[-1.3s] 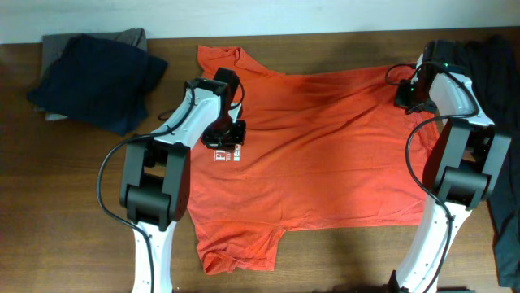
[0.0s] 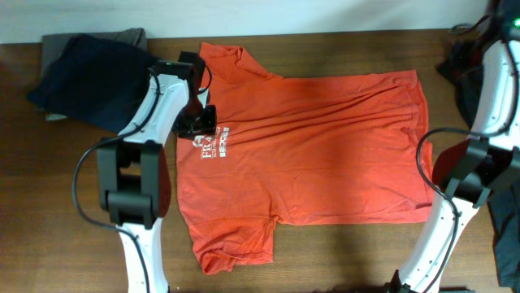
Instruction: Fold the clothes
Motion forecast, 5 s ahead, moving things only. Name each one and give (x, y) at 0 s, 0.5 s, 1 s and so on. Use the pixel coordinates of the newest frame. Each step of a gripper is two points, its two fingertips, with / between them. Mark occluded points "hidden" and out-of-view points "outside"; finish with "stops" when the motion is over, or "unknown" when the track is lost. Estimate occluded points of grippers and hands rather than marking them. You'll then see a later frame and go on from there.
robot's left gripper: (195, 138)/(215, 136) (163, 134)/(206, 128) (118, 160)/(171, 148) (141, 239)/(186, 226) (168, 268)/(206, 251) (180, 272)/(211, 258) (184, 270)/(215, 258) (189, 260)/(218, 249) (190, 250)/(219, 239) (189, 262)/(218, 251) (182, 283)/(213, 272)
robot's right gripper: (465, 73)/(473, 77) (459, 18)/(497, 45) (441, 101)/(490, 125) (403, 187)/(447, 208) (391, 177)/(429, 200) (402, 169)/(437, 197) (413, 168)/(447, 199) stops

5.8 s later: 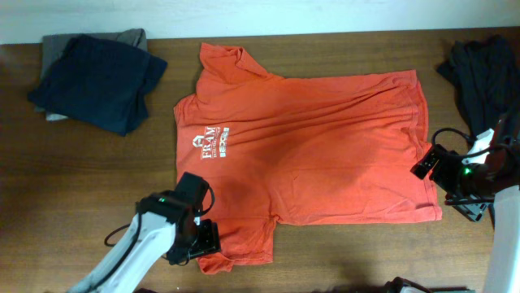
robot's left gripper: (189, 256)/(216, 248) (184, 269)/(212, 261) (181, 281)/(206, 274) (182, 266)/(214, 257) (187, 260)/(216, 252) (186, 264)/(215, 255) (189, 262)/(217, 253) (191, 262)/(214, 255) (191, 262)/(214, 255) (193, 262)/(212, 256) (204, 264)/(204, 264)
robot's right gripper: (413, 168)/(448, 197) (413, 168)/(448, 197) (414, 169)/(449, 198) (432, 167)/(467, 200) (427, 187)/(454, 222) (428, 193)/(453, 228) (428, 192)/(452, 227) (422, 203)/(441, 233) (429, 205)/(444, 231) (426, 210)/(436, 227) (428, 229)/(428, 229)

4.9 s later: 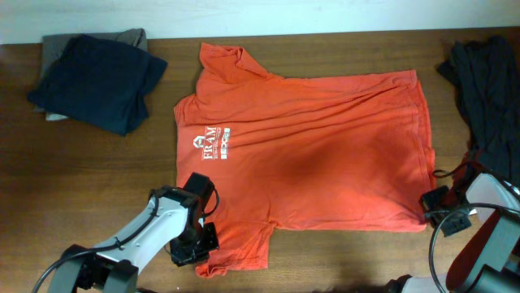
orange t-shirt: (300, 157) (300, 163) (302, 154) (303, 144) (302, 139) (300, 136) stops
robot's left gripper: (205, 261)/(205, 261) (198, 271)/(198, 271) (197, 225)/(197, 225) (193, 193)/(193, 193) (188, 173)/(189, 173) (185, 167)/(185, 166) (177, 165)/(191, 159) (176, 167)/(206, 157) (181, 193)/(211, 180) (210, 196)/(234, 186) (223, 196)/(239, 188)
robot's right gripper: (430, 223)/(430, 223) (436, 230)/(436, 230) (453, 214)/(454, 214) (457, 210)/(457, 210) (454, 196)/(454, 196) (438, 174)/(438, 174) (426, 162)/(434, 174) (423, 154)/(447, 186) (416, 167)/(445, 201) (414, 177)/(446, 211) (413, 178)/(446, 212)

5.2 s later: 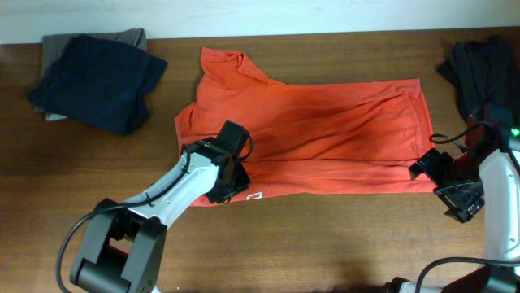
robot's left gripper: (227, 194)/(239, 187) (226, 194)/(235, 189) (229, 190)/(232, 189) (233, 179)/(236, 176) (219, 190)/(234, 182) (221, 188)/(235, 180) (223, 192)/(233, 186) (228, 189)/(228, 189) (233, 173)/(233, 173) (235, 158)/(235, 158) (244, 142)/(244, 142)

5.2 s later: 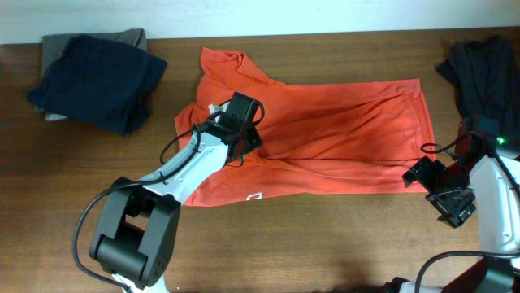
robot's left gripper: (243, 141)/(243, 141) (227, 132)/(251, 125) (207, 166)/(230, 149) (207, 167)/(223, 145) (202, 171)/(213, 154) (205, 158)/(209, 152) (204, 136)/(207, 132) (185, 130)/(216, 113) (182, 142)/(219, 128) (181, 164)/(217, 151) (181, 163)/(217, 150)
robot's right gripper: (407, 185)/(439, 217) (407, 186)/(439, 217) (407, 186)/(439, 217) (407, 187)/(439, 218) (407, 187)/(439, 218) (407, 187)/(439, 219) (406, 187)/(438, 219) (407, 186)/(439, 217) (404, 169)/(432, 200) (395, 169)/(418, 196) (380, 164)/(403, 189)

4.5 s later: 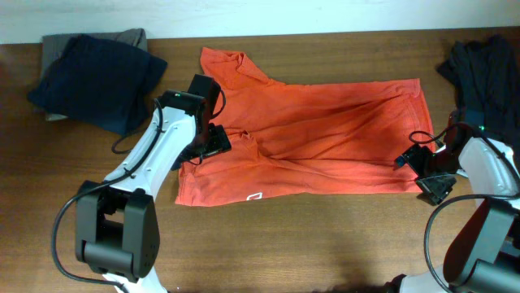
robot's left gripper: (181, 164)/(217, 151) (181, 163)/(217, 150) (181, 175)/(217, 162) stops
robot's right gripper: (395, 169)/(418, 196) (380, 164)/(403, 189) (384, 162)/(402, 185) (384, 170)/(398, 189) (385, 173)/(396, 188) (389, 172)/(399, 184) (387, 174)/(396, 186) (390, 174)/(395, 181) (389, 170)/(397, 181) (390, 172)/(395, 178) (394, 171)/(394, 172)

